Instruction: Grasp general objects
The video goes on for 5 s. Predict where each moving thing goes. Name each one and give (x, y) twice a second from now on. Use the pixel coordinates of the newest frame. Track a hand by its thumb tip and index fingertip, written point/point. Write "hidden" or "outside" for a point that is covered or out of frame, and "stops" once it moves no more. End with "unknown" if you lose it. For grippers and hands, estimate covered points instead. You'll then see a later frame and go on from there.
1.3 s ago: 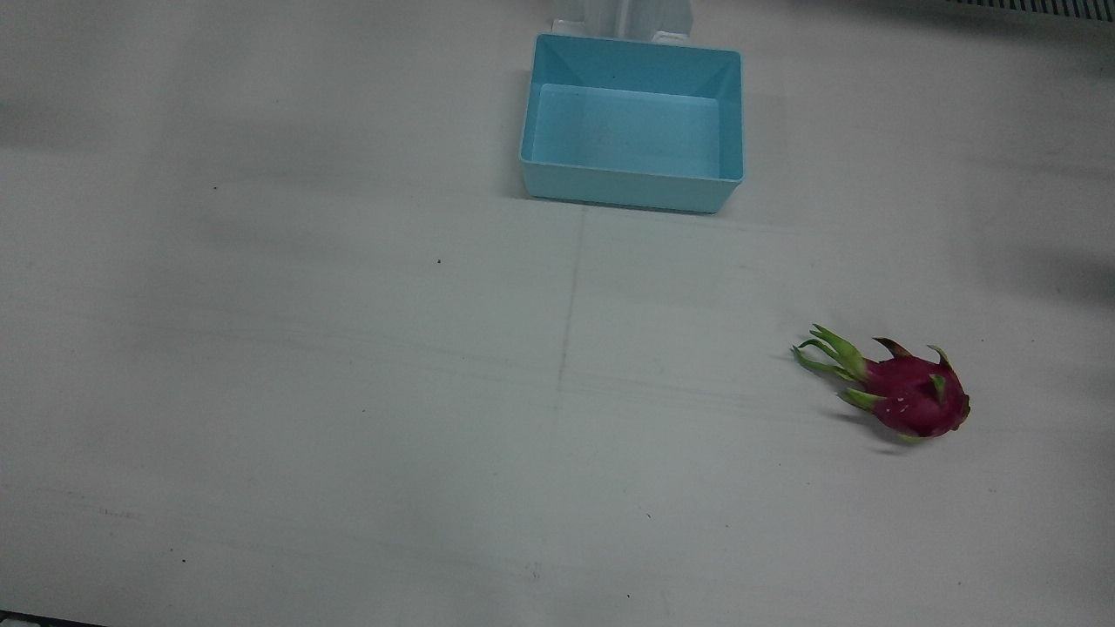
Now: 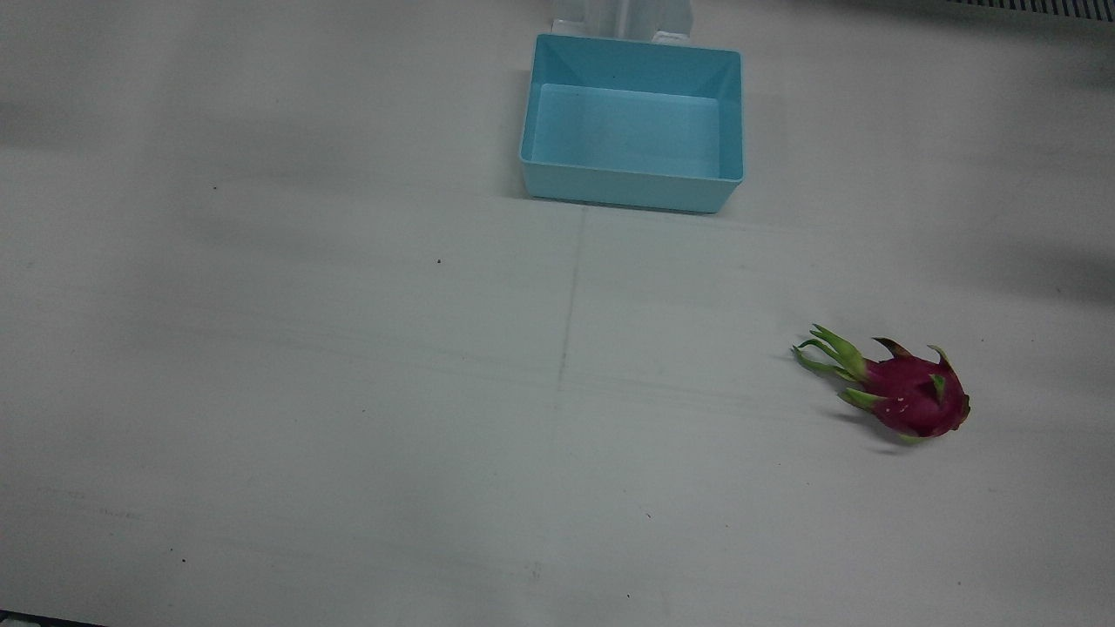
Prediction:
white five-fingered robot hand: outside outside outside outside outside (910, 395)/(952, 496) (890, 420)/(931, 515) (871, 408)/(908, 499) (858, 399)/(891, 483) (863, 400)/(894, 471) (868, 401)/(897, 458)

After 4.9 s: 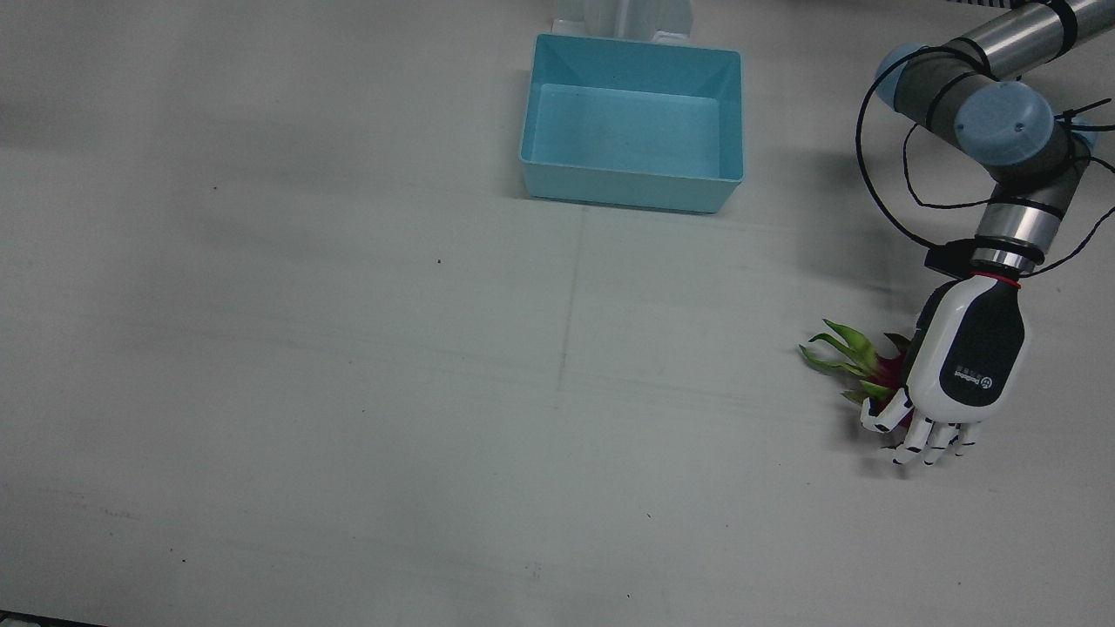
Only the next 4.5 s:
pink dragon fruit with green leaves: (913, 385) (915, 381) (884, 353) (830, 306) (776, 260) (720, 178) (664, 86) (618, 16) (613, 66) (610, 122)
white five-fingered robot hand: (868, 401)/(897, 460) (870, 401)/(896, 443) (832, 374)/(853, 408) (764, 328)/(781, 361) (697, 282)/(709, 314) (634, 192)/(644, 221) (573, 89)/(581, 114) (540, 7)/(545, 28) (541, 3)/(528, 43) (545, 5)/(512, 64)

